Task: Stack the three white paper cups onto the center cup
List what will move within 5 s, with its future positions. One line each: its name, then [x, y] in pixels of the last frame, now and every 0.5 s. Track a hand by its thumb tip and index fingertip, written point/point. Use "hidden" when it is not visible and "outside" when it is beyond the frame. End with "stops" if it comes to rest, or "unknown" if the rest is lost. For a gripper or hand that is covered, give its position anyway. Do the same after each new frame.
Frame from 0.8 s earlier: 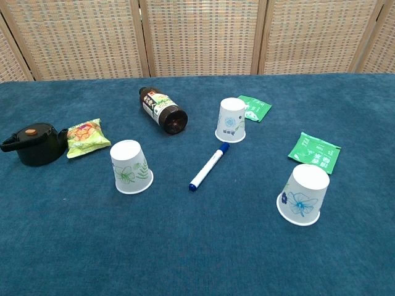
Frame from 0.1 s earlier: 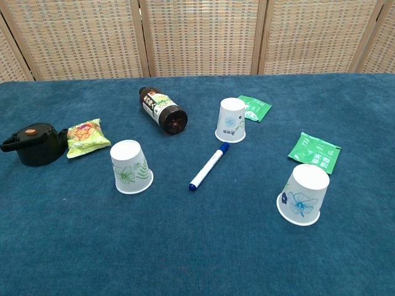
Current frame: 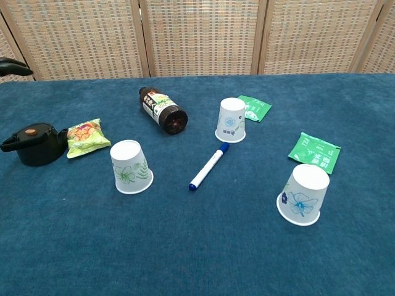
white paper cup with green flower print: [131, 167] [131, 167] [131, 169] [149, 141] [186, 88] [208, 81] [223, 84] [229, 86] [233, 101] [232, 114] [232, 114]
left robot hand: [0, 108]/[32, 72] [84, 151]/[123, 114] [114, 167]/[140, 140] [136, 141]/[154, 117] [176, 86]/[188, 63] [204, 78]/[213, 57] [225, 81]/[232, 61] [232, 83]/[239, 62] [235, 84]/[247, 47] [185, 54]/[201, 0] outside

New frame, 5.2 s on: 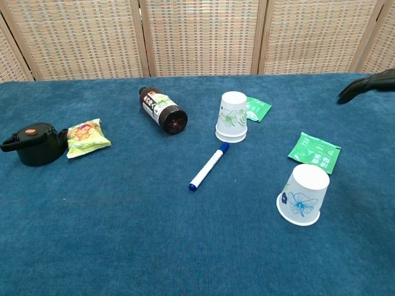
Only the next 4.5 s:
white paper cup with blue flower print: [304, 195] [304, 195] [304, 195] [295, 175] [270, 92] [243, 68] [246, 76] [238, 91] [232, 112] [232, 112]
right robot hand: [394, 145]/[339, 102] [335, 192]/[276, 150] [328, 202]/[278, 167] [312, 177]/[286, 153] [283, 92]/[264, 69] [249, 64]/[236, 44] [249, 72]/[238, 52] [245, 71]/[229, 43] [263, 68]/[235, 24] [291, 65]/[258, 17]

